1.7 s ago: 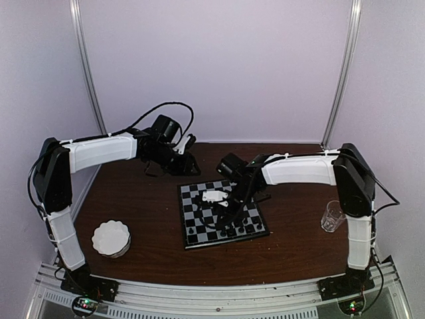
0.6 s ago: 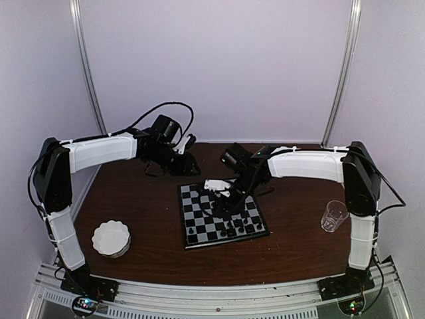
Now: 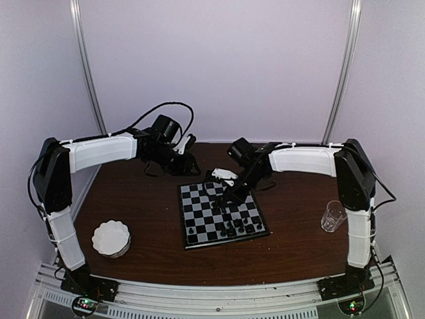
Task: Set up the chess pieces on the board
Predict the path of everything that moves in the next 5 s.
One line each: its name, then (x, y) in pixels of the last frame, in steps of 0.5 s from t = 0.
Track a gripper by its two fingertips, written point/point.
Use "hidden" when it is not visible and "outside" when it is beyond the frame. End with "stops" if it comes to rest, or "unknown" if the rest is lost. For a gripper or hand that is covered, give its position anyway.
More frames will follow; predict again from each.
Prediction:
black chess rook: (220, 203) (220, 203) (220, 203) (221, 194) (212, 203) (198, 226) (193, 235) stops
left gripper: (201, 171)/(198, 174) (201, 171)/(198, 174) (201, 171)/(198, 174) (201, 171)/(198, 174) (199, 169)/(197, 172) (197, 166)/(194, 168) (195, 163)/(193, 167) stops
right gripper: (218, 201)/(222, 207) (217, 201)/(222, 205) (217, 201)/(221, 204) (219, 191)/(222, 194) (210, 200)/(213, 203) (196, 223)/(199, 226) (191, 233)/(194, 236) (190, 234)/(193, 238) (190, 234)/(193, 240) (193, 220)/(196, 227) (208, 204)/(211, 210)

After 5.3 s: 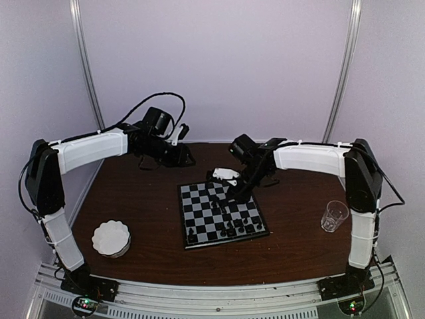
black chess knight: (224, 210) (224, 210) (224, 210) (224, 210) (224, 210) (224, 210) (224, 208) (226, 202) (228, 191) (230, 182) (228, 181)
left gripper: (195, 162)/(193, 165) (197, 162)/(194, 165) (199, 162)/(196, 165) (201, 163)/(198, 166) (208, 167)/(205, 170) (207, 167)/(205, 170) (208, 167)/(205, 170) (211, 168)/(209, 172) (219, 170)/(215, 177) (225, 172)/(222, 182) (228, 175)/(225, 182)
right gripper: (226, 195)/(230, 201) (226, 200)/(229, 205) (225, 204)/(229, 210) (225, 208)/(229, 214) (226, 207)/(230, 213) (223, 209)/(226, 214) (224, 207)/(226, 211) (225, 200)/(227, 204) (228, 189)/(230, 193) (230, 181)/(232, 185) (229, 179)/(231, 183)

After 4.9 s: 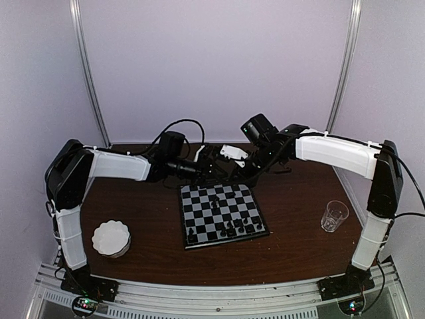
black chess knight: (228, 181) (228, 181) (229, 179) (229, 177) (230, 175) (233, 165) (233, 164) (234, 167) hidden hidden hidden
left gripper: (228, 175)/(225, 182) (228, 177)/(227, 180) (229, 176)/(228, 179) (229, 175)/(228, 178) (230, 173)/(229, 176) (232, 162)/(231, 166) (228, 160)/(227, 167) (211, 155)/(208, 162) (189, 143)/(186, 147) (187, 148)/(185, 151) (187, 148)/(185, 151)
right gripper: (229, 179)/(231, 183) (229, 179)/(231, 183) (230, 176)/(233, 183) (233, 172)/(236, 179) (239, 164)/(242, 169) (235, 163)/(237, 168) (234, 163)/(236, 166) (230, 182)/(232, 185) (215, 218)/(219, 220) (204, 232)/(208, 234) (202, 232)/(206, 234)

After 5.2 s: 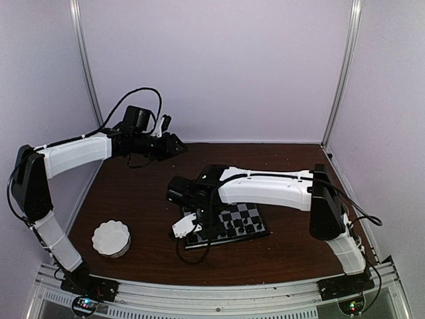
left gripper: (188, 148)/(185, 152) (188, 149)/(186, 152) (188, 149)/(186, 152) (189, 149)/(186, 152) (189, 150)/(187, 153) (190, 150)/(187, 153) (193, 153)/(190, 155) (199, 158)/(197, 160) (199, 159)/(197, 161) (199, 159)/(197, 161) (203, 159)/(201, 161)
right gripper: (202, 232)/(206, 234) (202, 234)/(206, 236) (202, 234)/(206, 236) (200, 233)/(207, 236) (200, 233)/(207, 236) (203, 231)/(211, 234) (217, 217)/(223, 220) (237, 192)/(242, 196) (233, 196)/(238, 200) stops

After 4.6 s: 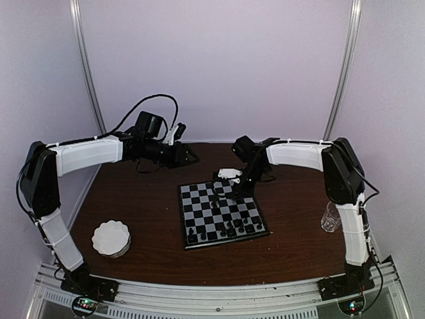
black chess pawn: (233, 199) (234, 197) (230, 177) (226, 174) (223, 171) (223, 172) (217, 184) (199, 212) (199, 225) stops
left gripper: (199, 159)/(197, 161) (204, 159)/(201, 161) (219, 165)/(213, 172) (223, 165)/(218, 172) (224, 167)/(222, 171) (223, 169)/(222, 172) (218, 181)/(215, 184) (201, 210)/(198, 212) (201, 223)/(197, 225) (202, 226)/(198, 228) (205, 226)/(197, 229)
right gripper: (232, 197)/(235, 200) (234, 195)/(236, 199) (231, 175)/(233, 179) (228, 173)/(229, 177) (224, 170)/(226, 174) (231, 170)/(233, 175) (250, 178)/(255, 182) (267, 202)/(272, 206) (268, 204)/(273, 208) stops

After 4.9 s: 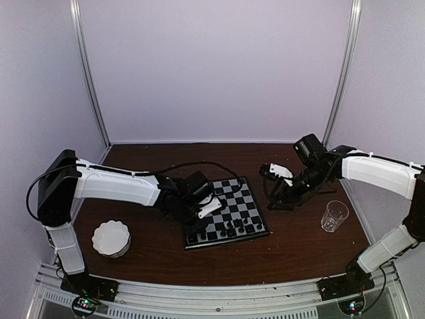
black chess pawn: hidden hidden (214, 204) (214, 204) (214, 204) (214, 204) (214, 204) (213, 205) (211, 214) (208, 223) (208, 224)
left gripper: (205, 226)/(197, 229) (205, 225)/(197, 229) (200, 182)/(189, 188) (182, 172)/(172, 179) (179, 167)/(169, 174) stops
right gripper: (267, 206)/(272, 210) (267, 206)/(272, 209) (251, 191)/(256, 195) (221, 193)/(227, 197) (212, 199)/(219, 202) (211, 201)/(217, 204) (212, 201)/(217, 204) (211, 202)/(215, 204) (209, 211)/(213, 213) (206, 221)/(210, 223) (206, 221)/(210, 223)

